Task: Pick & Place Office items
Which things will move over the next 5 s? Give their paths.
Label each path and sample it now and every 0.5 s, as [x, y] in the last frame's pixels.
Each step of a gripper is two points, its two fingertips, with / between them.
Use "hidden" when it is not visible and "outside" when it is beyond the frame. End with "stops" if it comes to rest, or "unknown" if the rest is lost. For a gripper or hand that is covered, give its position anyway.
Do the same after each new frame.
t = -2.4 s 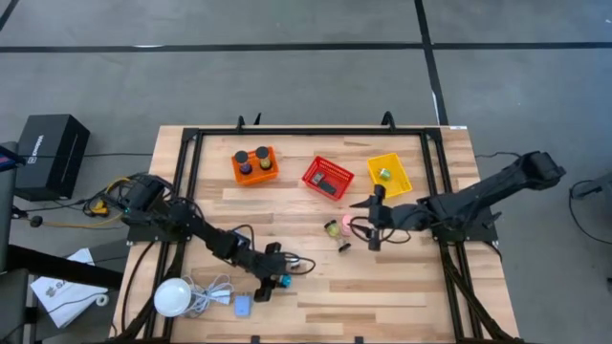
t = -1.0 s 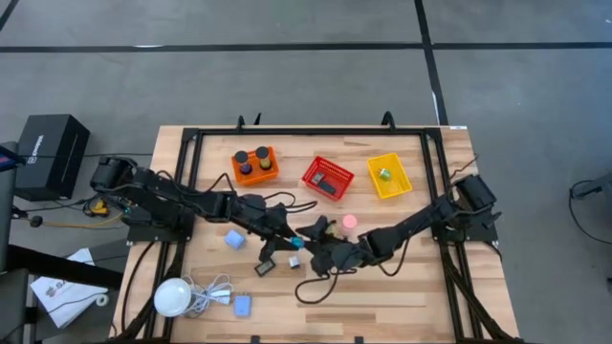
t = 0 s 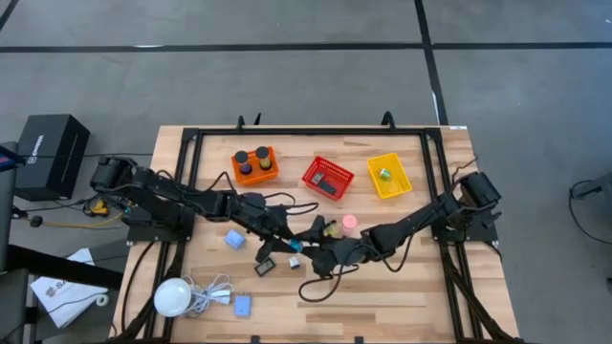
blue thread spool: [295, 246] [295, 247] [295, 247] [295, 247] [295, 249] [295, 249] [295, 249] [296, 249] [297, 248] [316, 232] [348, 205]
robot's right gripper: [295, 248]/[292, 237] [293, 247]/[291, 239] [293, 247]/[291, 239] [293, 247]/[291, 240] [292, 250]/[290, 240] [291, 252]/[289, 243] [291, 252]/[289, 243] [291, 251]/[289, 243] [291, 252]/[289, 243] [300, 253]/[298, 245] [328, 237]/[327, 229]

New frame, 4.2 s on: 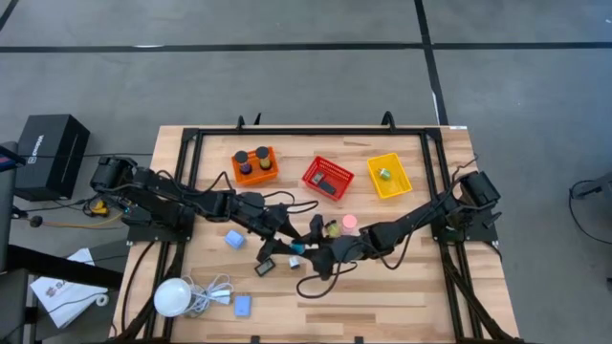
blue thread spool: [297, 247] [329, 221] [360, 195] [385, 174] hidden hidden hidden hidden hidden [396, 188] [396, 188]
robot's left gripper: [302, 239]/[298, 253] [302, 240]/[298, 253] [302, 240]/[298, 253] [303, 239]/[299, 253] [302, 240]/[299, 253] [303, 240]/[299, 252] [303, 240]/[299, 252] [303, 239]/[299, 251] [316, 232]/[312, 247] [333, 224]/[326, 242] [336, 216]/[329, 233]
robot's right gripper: [294, 252]/[292, 243] [309, 254]/[307, 246] [346, 215]/[347, 206] [393, 179]/[397, 171] [392, 187]/[397, 180] [390, 188]/[396, 182] [390, 191]/[397, 182] [386, 184]/[394, 174] [374, 201]/[382, 190] [358, 236]/[366, 224] [351, 256]/[360, 246]

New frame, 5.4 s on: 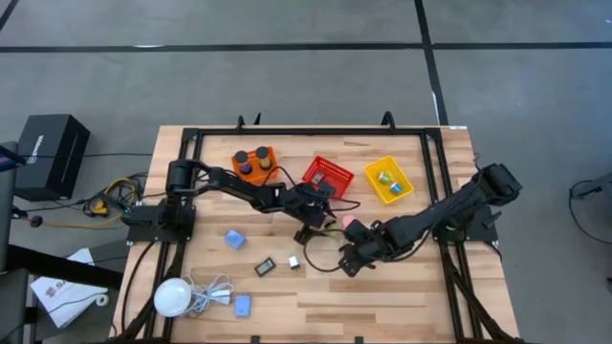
black-capped bottle with green contents: [337, 235] [337, 236] [336, 240] [335, 245] [331, 241] [323, 232] [285, 187] [260, 168] hidden hidden hidden
robot's left gripper: [336, 219]/[328, 235] [332, 224]/[324, 240] [328, 231]/[319, 246] [330, 231]/[322, 244] [329, 232]/[322, 243] [318, 218]/[312, 230] [276, 173]/[274, 186] [242, 153]/[240, 166] [234, 160]/[230, 172] [233, 162]/[226, 171] [240, 164]/[230, 172]
robot's right gripper: [347, 255]/[355, 245] [345, 256]/[353, 246] [347, 260]/[355, 250] [344, 262]/[352, 251] [344, 262]/[352, 251] [354, 258]/[361, 246] [356, 257]/[363, 245] [356, 260]/[362, 247] [353, 254]/[359, 242] [347, 244]/[353, 231] [344, 245]/[350, 232]

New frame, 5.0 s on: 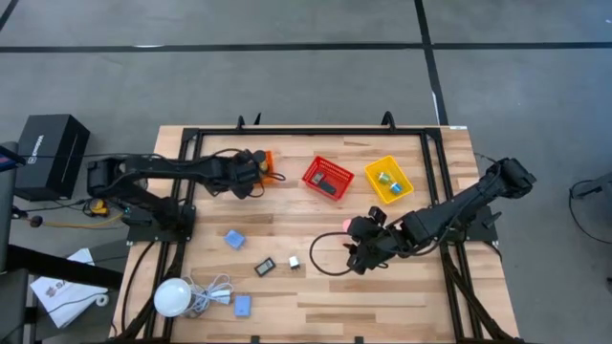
robot's left gripper: [240, 164]/[230, 172] [242, 161]/[230, 170] [246, 157]/[233, 166] [257, 149]/[256, 164] [259, 163]/[263, 182] [272, 197]/[272, 215] [272, 233]/[272, 250] [274, 252]/[278, 268] [264, 256]/[270, 270] stops
robot's right gripper: [344, 245]/[350, 232] [345, 246]/[350, 233] [344, 246]/[350, 233] [344, 246]/[350, 233] [339, 244]/[344, 230] [335, 231]/[341, 219] stops

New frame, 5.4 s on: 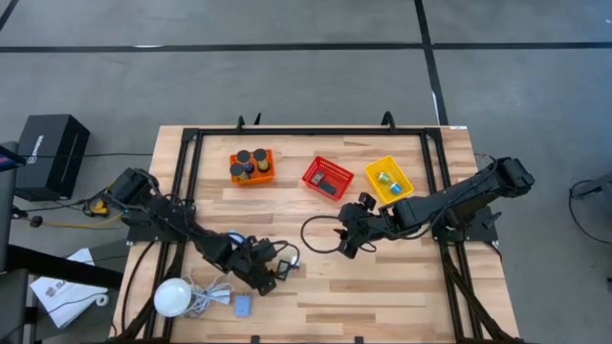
small black rectangular block: [282, 270] [282, 270] [283, 269] hidden hidden hidden [304, 183] hidden hidden [320, 182] [322, 184]
robot's left gripper: [273, 260]/[279, 274] [281, 255]/[288, 271] [280, 258]/[289, 274] [278, 253]/[283, 269] [275, 252]/[278, 263] [281, 229]/[284, 239] [305, 181]/[309, 190] [319, 166]/[322, 175] [318, 162]/[323, 171] [316, 166]/[321, 176] [319, 163]/[322, 176]

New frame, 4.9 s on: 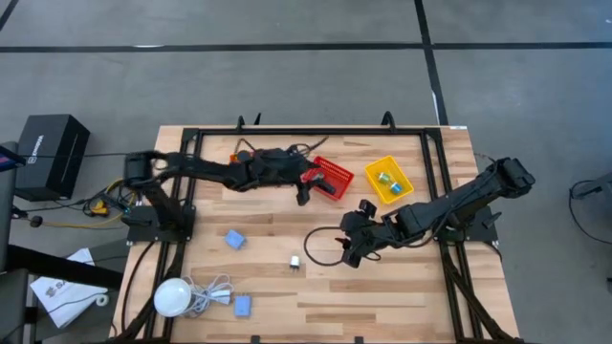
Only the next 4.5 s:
robot's left gripper: [321, 167]/[325, 180] [294, 173]/[296, 186] [280, 188]/[280, 201] [280, 188]/[279, 201] [279, 186]/[279, 199] [278, 188]/[278, 201] stops
robot's right gripper: [336, 239]/[341, 225] [331, 240]/[336, 226] [328, 236]/[331, 222] [315, 249]/[308, 234] [302, 256]/[293, 243] [298, 272]/[286, 264] [303, 270]/[291, 264] [299, 261]/[290, 256] [305, 257]/[299, 252] [325, 229]/[321, 222]

